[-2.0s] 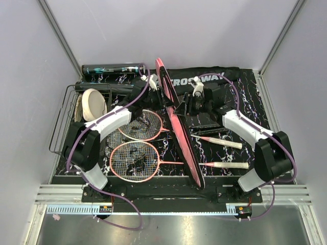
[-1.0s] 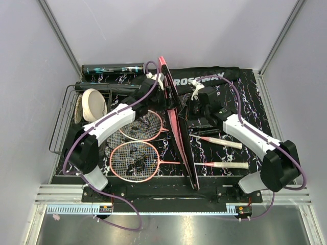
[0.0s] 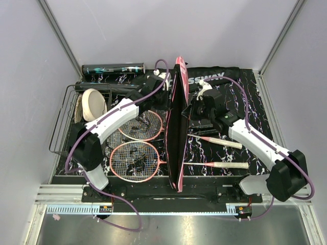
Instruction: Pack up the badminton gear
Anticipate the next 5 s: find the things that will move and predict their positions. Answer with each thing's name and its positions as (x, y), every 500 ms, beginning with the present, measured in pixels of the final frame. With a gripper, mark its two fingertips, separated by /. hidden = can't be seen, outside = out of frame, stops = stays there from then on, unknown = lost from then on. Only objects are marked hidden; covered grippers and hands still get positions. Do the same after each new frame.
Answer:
pink racket cover: (177, 123) (174, 120) (153, 118) (117, 113) (112, 104) (107, 107) (112, 107) (125, 105) (140, 110) (144, 108) (148, 111)
pink badminton racket: (179, 162) (179, 162) (179, 162) (179, 162) (179, 162) (177, 162) (181, 149) (200, 119) (196, 122) (187, 126) (179, 125)
robot's left gripper: (167, 106)/(173, 107) (173, 103)/(173, 103) (138, 103)/(138, 103) (107, 92)/(107, 92) (102, 88)/(102, 88) (98, 93)/(98, 93) (89, 89)/(89, 89) (116, 89)/(116, 89) (137, 91)/(137, 91) (140, 92)/(140, 92) (141, 95)/(141, 95)
robot's right gripper: (183, 113)/(183, 113) (181, 113)/(181, 113) (177, 111)/(187, 109) (183, 144)/(194, 139) (172, 165)/(180, 155) (170, 163)/(172, 159) (174, 151)/(174, 151) (203, 117)/(203, 117) (194, 122)/(194, 122) (186, 126)/(186, 126) (172, 121)/(172, 121)

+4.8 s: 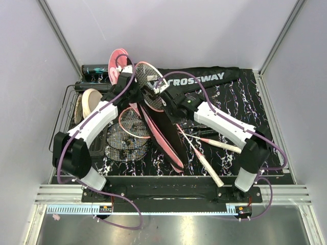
pink racket cover: (148, 111) (148, 109) (148, 107) (149, 105) (158, 110) (160, 112) (152, 108) (138, 102) (132, 105) (130, 105) (139, 107)
pink badminton racket: (179, 125) (177, 127) (175, 130) (172, 130) (165, 118) (159, 112) (154, 109) (138, 100) (132, 106) (130, 105) (138, 105)
pink badminton racket: (180, 133) (180, 133) (180, 133) (180, 133) (180, 133) (180, 133) (180, 133) (180, 133) (180, 133) (181, 132) (202, 108)
robot's left gripper: (143, 96)/(143, 96) (137, 90)/(137, 90) (141, 90)/(141, 90) (149, 92)/(149, 92) (154, 91)/(154, 91) (153, 105)/(153, 105) (151, 91)/(151, 91) (129, 84)/(129, 84) (124, 90)/(124, 90) (122, 90)/(122, 90) (132, 92)/(132, 92)
robot's right gripper: (173, 120)/(173, 120) (171, 122)/(171, 122) (169, 122)/(169, 122) (165, 122)/(165, 122) (156, 88)/(156, 88) (155, 105)/(166, 103) (195, 106)/(209, 101) (186, 135)/(192, 129) (177, 135)/(180, 132) (179, 130)/(179, 130) (205, 105)/(205, 105)

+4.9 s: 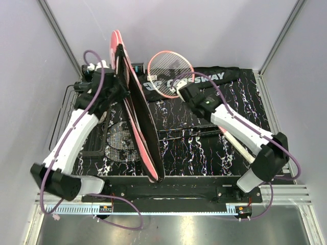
pink racket cover: (137, 106) (147, 114) (149, 114) (153, 112) (153, 108) (151, 105) (151, 103) (152, 103) (154, 108) (153, 111) (154, 118)
pink badminton racket: (136, 104) (148, 112) (150, 113) (153, 111) (152, 107) (149, 104) (149, 102) (150, 103) (152, 108) (153, 111) (153, 116)
pink badminton racket: (201, 108) (209, 113) (201, 119) (196, 122) (190, 118) (176, 115) (169, 124) (166, 132) (157, 128) (156, 112) (154, 116)
robot's left gripper: (128, 90)/(128, 90) (145, 98)/(145, 98) (148, 95)/(148, 95) (146, 92)/(146, 92) (143, 91)/(143, 91) (143, 89)/(143, 89) (144, 87)/(144, 87) (144, 86)/(144, 86) (146, 92)/(146, 92) (147, 95)/(147, 95) (146, 101)/(146, 101)
robot's right gripper: (201, 106)/(201, 106) (209, 111)/(209, 111) (198, 120)/(198, 120) (199, 123)/(199, 123) (195, 126)/(195, 126) (178, 113)/(178, 113) (165, 123)/(165, 123) (163, 130)/(163, 130) (155, 122)/(155, 122) (151, 104)/(151, 104) (152, 109)/(157, 110)

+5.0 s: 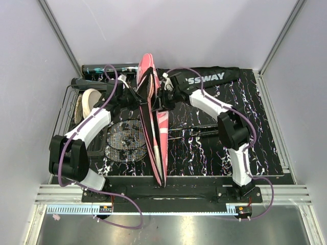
pink racket cover: (154, 119) (152, 123) (151, 125) (152, 126) (152, 126) (152, 127) (151, 128) (153, 129) (154, 129) stops
pink badminton racket: (153, 116) (151, 124) (150, 127) (151, 128) (152, 128) (152, 128) (151, 129) (152, 129) (153, 130) stops
pink badminton racket: (154, 116) (152, 124) (151, 127) (151, 128) (152, 128) (152, 128) (152, 129) (153, 129) stops
robot's left gripper: (147, 102)/(147, 102) (148, 105)/(148, 105) (149, 107)/(149, 107) (150, 108)/(150, 108) (151, 108)/(151, 108) (150, 108)/(150, 108) (149, 108)/(161, 104) (143, 105)/(158, 102) (153, 113)/(154, 113) (151, 113)/(162, 111) (145, 81)/(160, 76)
robot's right gripper: (153, 111)/(158, 111) (166, 110)/(179, 109) (159, 81)/(165, 81) (156, 79)/(161, 78) (154, 79)/(158, 77) (155, 78)/(155, 78) (154, 80)/(154, 80) (155, 80)/(155, 80) (154, 82)/(154, 82) (155, 102)/(155, 102) (155, 102)/(155, 102)

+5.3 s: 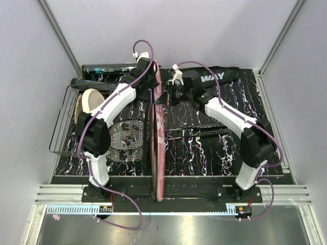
pink racket cover: (156, 129) (150, 104) (150, 107) (150, 110) (151, 110) (150, 110) (151, 111) (152, 114) (148, 114) (142, 114) (139, 109)
pink badminton racket: (156, 129) (150, 104) (150, 107) (150, 110) (151, 110) (150, 110) (151, 111) (152, 114) (148, 114) (142, 114) (139, 109)
pink badminton racket: (156, 129) (150, 104) (150, 107) (150, 110) (151, 110) (150, 110) (151, 111) (152, 114) (148, 114) (142, 114) (139, 109)
robot's left gripper: (154, 83)/(155, 82) (136, 58)/(138, 58) (124, 57)/(125, 56) (122, 74)/(123, 73) (122, 78)/(123, 76) (120, 78)/(122, 76) (120, 78)/(121, 76) (123, 79)/(124, 78) (129, 79)/(130, 78) (120, 72)/(122, 71) (111, 69)/(112, 68)
robot's right gripper: (155, 103)/(155, 103) (157, 130)/(157, 130) (157, 133)/(165, 130) (146, 102)/(155, 101) (148, 104)/(157, 101) (152, 103)/(156, 101) (149, 105)/(152, 103) (150, 109)/(150, 109) (150, 114)/(150, 114) (156, 132)/(156, 132) (156, 123)/(159, 121)

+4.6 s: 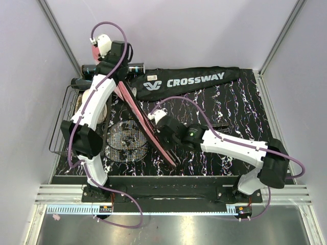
pink racket cover: (134, 106) (140, 111) (144, 116) (144, 116) (144, 116) (144, 117) (141, 113) (128, 98) (124, 96) (141, 90) (173, 82)
pink badminton racket: (134, 106) (140, 111) (144, 116) (144, 116) (144, 116) (144, 117) (143, 116) hidden hidden hidden hidden
pink badminton racket: (134, 106) (140, 111) (144, 116) (144, 116) (144, 116) (144, 117) (143, 116) hidden hidden hidden hidden
robot's left gripper: (110, 67)/(112, 65) (111, 72)/(113, 71) (113, 74)/(114, 73) (113, 75)/(115, 73) (113, 75)/(115, 73) (114, 75)/(115, 74) (111, 74)/(113, 72) (93, 60)/(95, 58) (91, 65)/(93, 63) (97, 66)/(98, 64) (142, 75)/(143, 73)
robot's right gripper: (162, 142)/(162, 142) (151, 109)/(155, 107) (140, 113)/(143, 111) (142, 111)/(145, 109) (141, 111)/(144, 109) (143, 109)/(143, 109) (150, 119)/(150, 119) (181, 156)/(181, 156) (162, 134)/(175, 125) (156, 112)/(156, 112) (207, 96)/(207, 95)

